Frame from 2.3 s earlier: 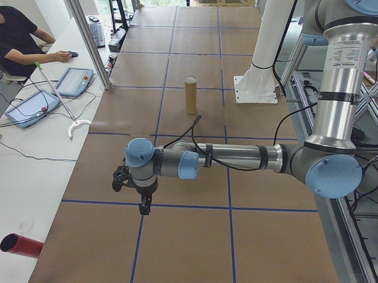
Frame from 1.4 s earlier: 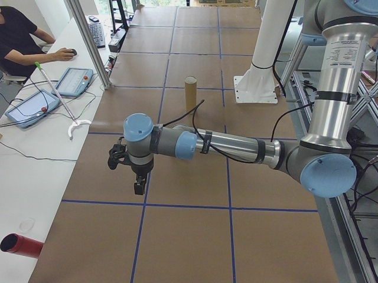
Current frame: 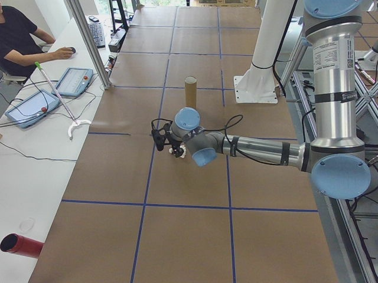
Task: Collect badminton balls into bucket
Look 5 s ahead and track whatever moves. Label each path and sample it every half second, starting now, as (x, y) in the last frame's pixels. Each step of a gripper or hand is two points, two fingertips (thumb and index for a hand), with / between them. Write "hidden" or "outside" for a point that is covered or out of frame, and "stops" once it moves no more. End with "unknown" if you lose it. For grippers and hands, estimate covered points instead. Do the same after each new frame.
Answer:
white shuttlecock: (177, 153) (177, 153) (177, 153) (177, 153) (177, 153) (177, 152) (175, 140) (173, 124) (166, 99) (163, 79) (169, 68)
black robot gripper: (177, 157)/(176, 150) (181, 156)/(178, 149) (185, 156)/(179, 148) (182, 156)/(177, 149) (179, 157)/(174, 150) (177, 154)/(174, 150) (175, 142)/(173, 138) (173, 125)/(172, 122) (165, 99)/(168, 96) (162, 78)/(166, 75) (170, 69)/(171, 66)
person's hand, left in image: (69, 49)/(74, 51) (56, 51)/(60, 53) (43, 53)/(47, 55) outside outside outside outside outside outside outside outside

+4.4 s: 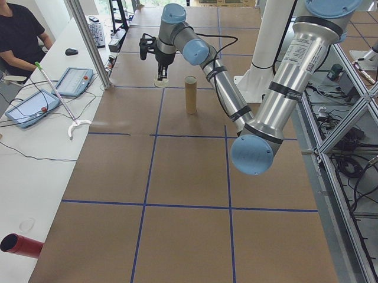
white shuttlecock: (161, 81) (167, 71) (174, 62) (179, 62) (182, 64) (183, 67) (185, 70) (188, 74) (190, 80) stops
black robot gripper: (160, 80)/(165, 78) (168, 72)/(170, 69) (176, 64)/(175, 60) (182, 63)/(180, 60) (184, 65)/(183, 62) (186, 67)/(185, 64) (188, 70)/(187, 67) (189, 71)/(190, 69) (191, 72)/(194, 70) (185, 70)/(191, 67) (177, 68)/(187, 63)

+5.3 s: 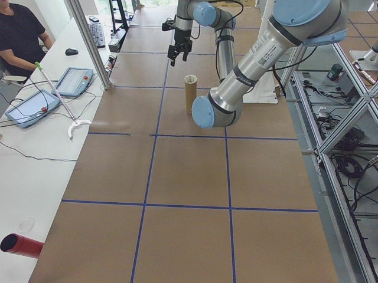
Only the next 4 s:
black robot gripper: (172, 66)/(184, 61) (162, 104)/(171, 98) (151, 141)/(158, 135) (146, 174)/(150, 167) (155, 193)/(158, 186) (163, 211)/(165, 204) (170, 225)/(170, 218) stops

